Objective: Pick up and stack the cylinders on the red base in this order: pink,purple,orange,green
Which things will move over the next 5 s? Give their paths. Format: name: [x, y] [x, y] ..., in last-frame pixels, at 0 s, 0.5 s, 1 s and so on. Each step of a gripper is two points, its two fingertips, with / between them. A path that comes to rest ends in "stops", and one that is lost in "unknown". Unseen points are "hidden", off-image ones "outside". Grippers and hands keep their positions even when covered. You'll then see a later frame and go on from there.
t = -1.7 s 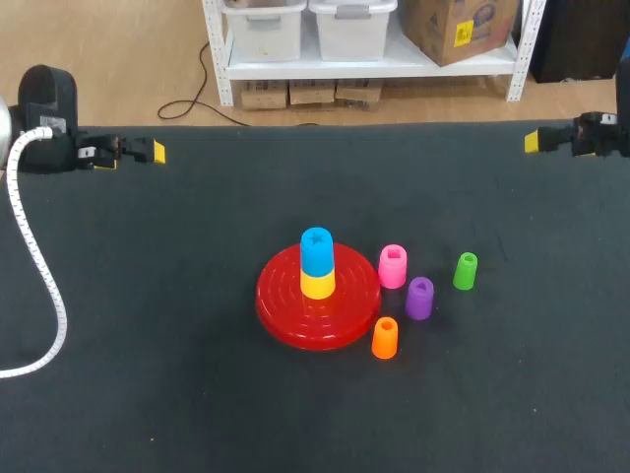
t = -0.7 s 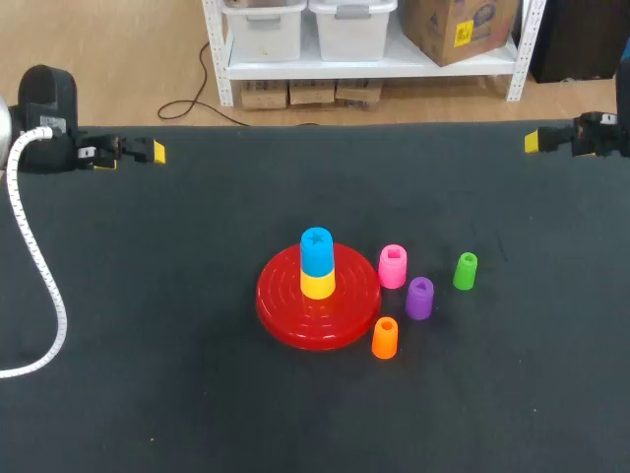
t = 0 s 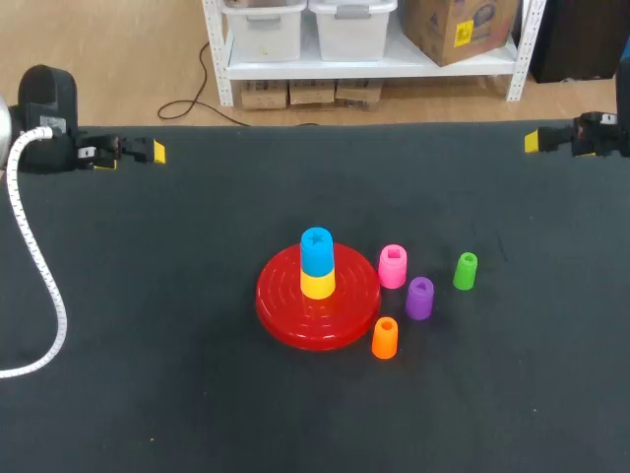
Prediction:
robot's left gripper: [115, 163]/[160, 157] [143, 154]/[186, 163] [151, 171]/[182, 202] [161, 173]/[172, 213] [161, 186]/[178, 230] stops

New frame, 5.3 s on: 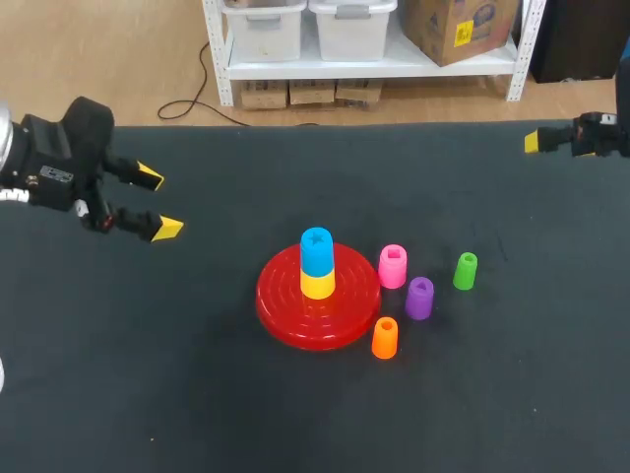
pink cylinder: [393, 267] [393, 267] [393, 267] [393, 267] [393, 267] [393, 267] [393, 267] [393, 267] [392, 262] [392, 241] [387, 214]
robot's right gripper: [529, 146]/[573, 149] [462, 179]/[506, 164] [417, 224]/[461, 196] [394, 251]/[440, 221] [387, 270]/[434, 242] [376, 268]/[423, 240] [383, 257]/[407, 243] [383, 262]/[408, 247] [386, 260]/[403, 250] [386, 239]/[403, 228] [379, 196]/[397, 185]

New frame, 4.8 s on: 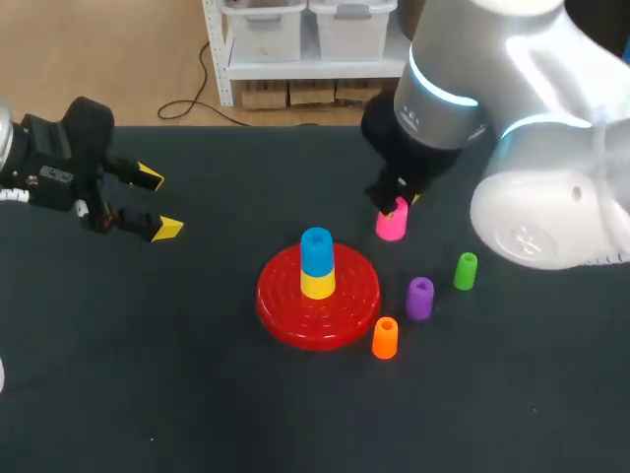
pink cylinder: [392, 219] [380, 206] [368, 193] [353, 195] [329, 211] [318, 222] [316, 226] stops
robot's right gripper: [387, 215]/[405, 203] [363, 182]/[381, 169] [363, 184]/[380, 171] [352, 188]/[368, 174] [322, 205]/[336, 188] [309, 221]/[322, 202] [307, 222]/[320, 203] [310, 223]/[324, 206] [314, 226]/[327, 210] [303, 201]/[340, 158] [388, 249]/[431, 203]

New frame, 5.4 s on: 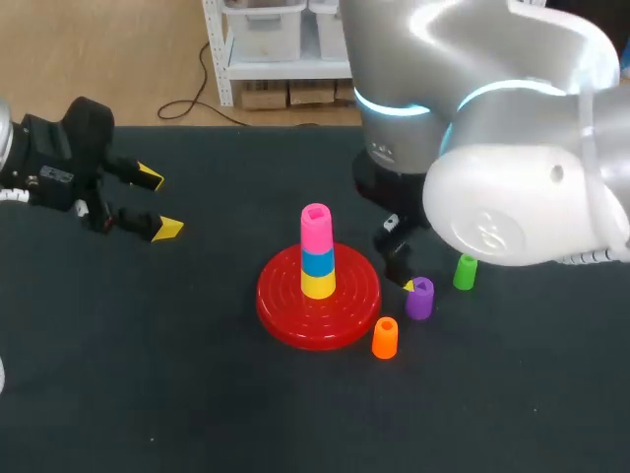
robot's right gripper: [409, 283]/[452, 238] [411, 285]/[454, 239] [424, 302]/[467, 257] [418, 299]/[463, 262] [410, 295]/[455, 260] [408, 293]/[453, 259] [399, 288]/[443, 254] [403, 300]/[446, 265] [403, 300]/[447, 264] [395, 296]/[438, 263] [409, 300]/[451, 267]

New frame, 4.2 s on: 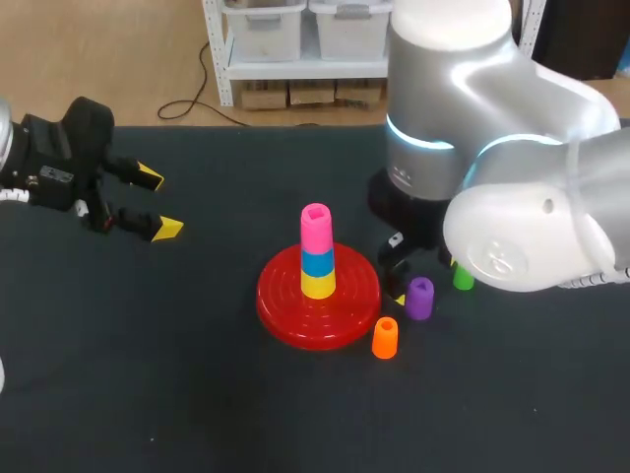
purple cylinder: [419, 299] [419, 299] [419, 299] [419, 299] [419, 299] [419, 299] [419, 296] [419, 271] [418, 240] [409, 214] [395, 191]
robot's right gripper: [401, 298]/[445, 263] [402, 296]/[445, 265] [408, 303]/[450, 268] [412, 302]/[444, 277] [413, 295]/[435, 279] [415, 293]/[433, 280] [416, 293]/[431, 282] [414, 269]/[429, 257] [407, 225]/[422, 212] [415, 222]/[431, 210] [405, 198]/[420, 184]

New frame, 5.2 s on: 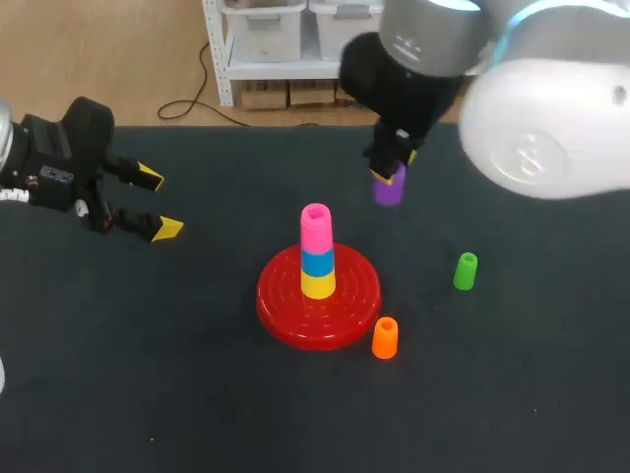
purple cylinder: [390, 182] [368, 189] [346, 196] [327, 201] [321, 202] stops
robot's right gripper: [387, 178]/[401, 163] [344, 171]/[358, 154] [329, 188]/[343, 171] [321, 196]/[334, 180] [316, 197]/[329, 180] [315, 199]/[328, 183] [318, 200]/[331, 183] [309, 199]/[322, 184] [317, 202]/[331, 187] [308, 187]/[345, 139] [359, 230]/[398, 175]

